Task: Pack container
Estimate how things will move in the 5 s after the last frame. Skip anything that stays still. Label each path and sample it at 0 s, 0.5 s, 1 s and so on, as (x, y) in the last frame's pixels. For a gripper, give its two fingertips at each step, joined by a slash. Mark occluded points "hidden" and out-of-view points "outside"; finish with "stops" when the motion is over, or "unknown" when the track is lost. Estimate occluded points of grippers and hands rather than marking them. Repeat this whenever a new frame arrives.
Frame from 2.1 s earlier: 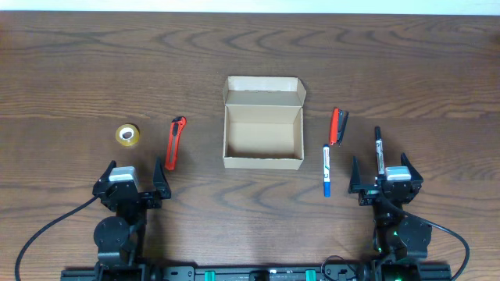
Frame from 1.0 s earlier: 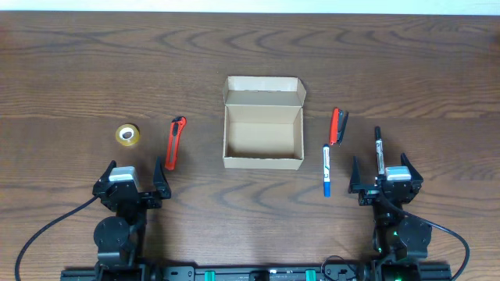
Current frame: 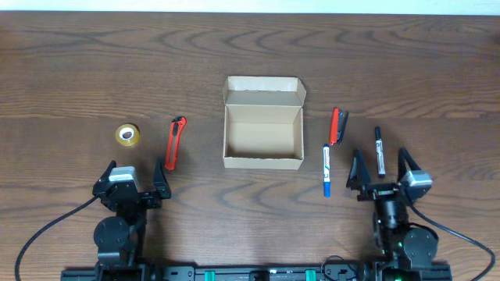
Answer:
robot's right gripper: (357, 150)/(397, 147) (347, 154)/(383, 148) (339, 128)/(377, 122) (331, 139)/(365, 142) (342, 110)/(379, 117) (333, 108)/(367, 115) (323, 121)/(355, 127) (321, 133)/(352, 140) (327, 134)/(345, 137) (333, 134)/(338, 135) (332, 132)/(337, 134)

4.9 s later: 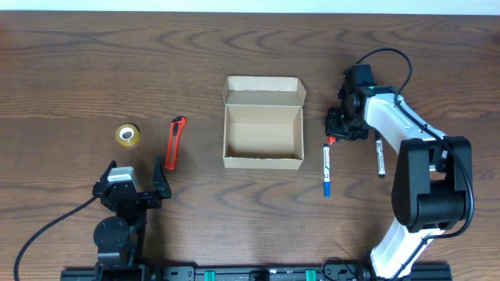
red and black stapler: (337, 125) (330, 88) (274, 105) (266, 129) (264, 136) (263, 138) stops
robot's right gripper: (332, 134)/(338, 135) (325, 94)/(330, 94) (274, 120)/(278, 115) (275, 137)/(277, 132) (272, 143)/(274, 138) (271, 147)/(275, 137) (262, 118)/(269, 105) (341, 62)/(369, 64) (370, 115)/(400, 123) (377, 152)/(406, 156) (368, 161)/(392, 165)

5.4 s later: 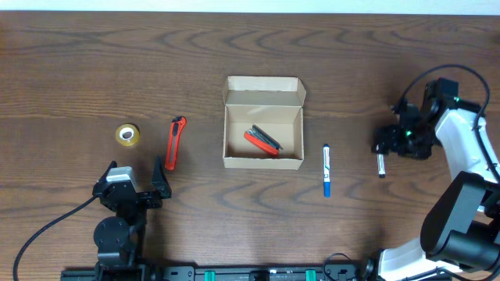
white marker with black cap: (380, 151) (380, 151) (380, 151) (380, 151) (380, 151) (376, 150) (351, 116) (301, 84) (270, 108) (266, 124) (262, 137)
robot's right gripper: (374, 149)/(399, 153) (375, 150)/(401, 150) (381, 148)/(408, 148) (372, 152)/(397, 152) (370, 159)/(392, 160) (380, 158)/(380, 158) (355, 136)/(355, 136) (284, 81)/(284, 81) (281, 108)/(281, 108) (274, 129)/(274, 129) (269, 141)/(269, 141)

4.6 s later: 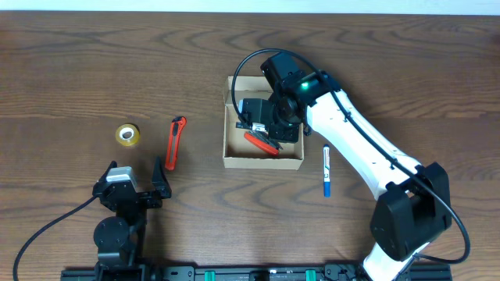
white marker with black cap: (263, 128) (261, 140) (260, 135) (259, 127) stops
robot's right gripper: (272, 130)/(272, 130) (269, 143)/(269, 143) (266, 145)/(267, 135) (260, 115)/(265, 104) (332, 42)/(355, 38) (359, 87)/(378, 95) (338, 144)/(357, 149) (326, 165)/(344, 170) (318, 165)/(336, 169) (317, 171)/(335, 175) (318, 172)/(334, 175)

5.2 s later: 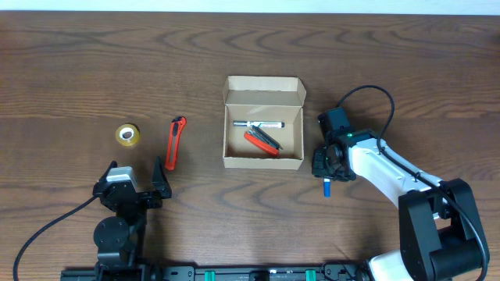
white marker with blue cap: (327, 170) (324, 167) (318, 132) (305, 110) (287, 114) (269, 124) (271, 130) stops
robot's right gripper: (320, 171)/(332, 173) (325, 170)/(325, 170) (318, 137)/(318, 137) (301, 99)/(301, 99) (289, 104)/(289, 104) (267, 125)/(267, 125) (273, 136)/(273, 136) (273, 129)/(273, 129) (272, 140)/(273, 136) (271, 138)/(272, 129) (267, 87)/(281, 57)

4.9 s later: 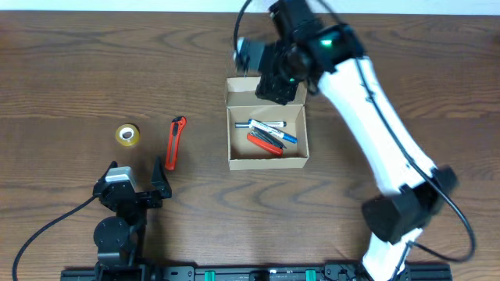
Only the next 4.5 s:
robot's left gripper: (118, 162)/(158, 159) (119, 171)/(156, 162) (114, 143)/(156, 132) (120, 146)/(160, 137) (103, 127)/(144, 117) (125, 126)/(161, 121) (165, 126)/(198, 130) (162, 142)/(195, 146) (161, 142)/(194, 144) (157, 143)/(190, 144)
robot's right gripper: (261, 95)/(271, 66) (344, 41)/(378, 26) (371, 43)/(406, 35) (434, 49)/(475, 58) (419, 64)/(455, 72) (407, 67)/(440, 74) (403, 67)/(436, 74) (403, 69)/(435, 76) (401, 76)/(432, 82) (401, 76)/(432, 83)

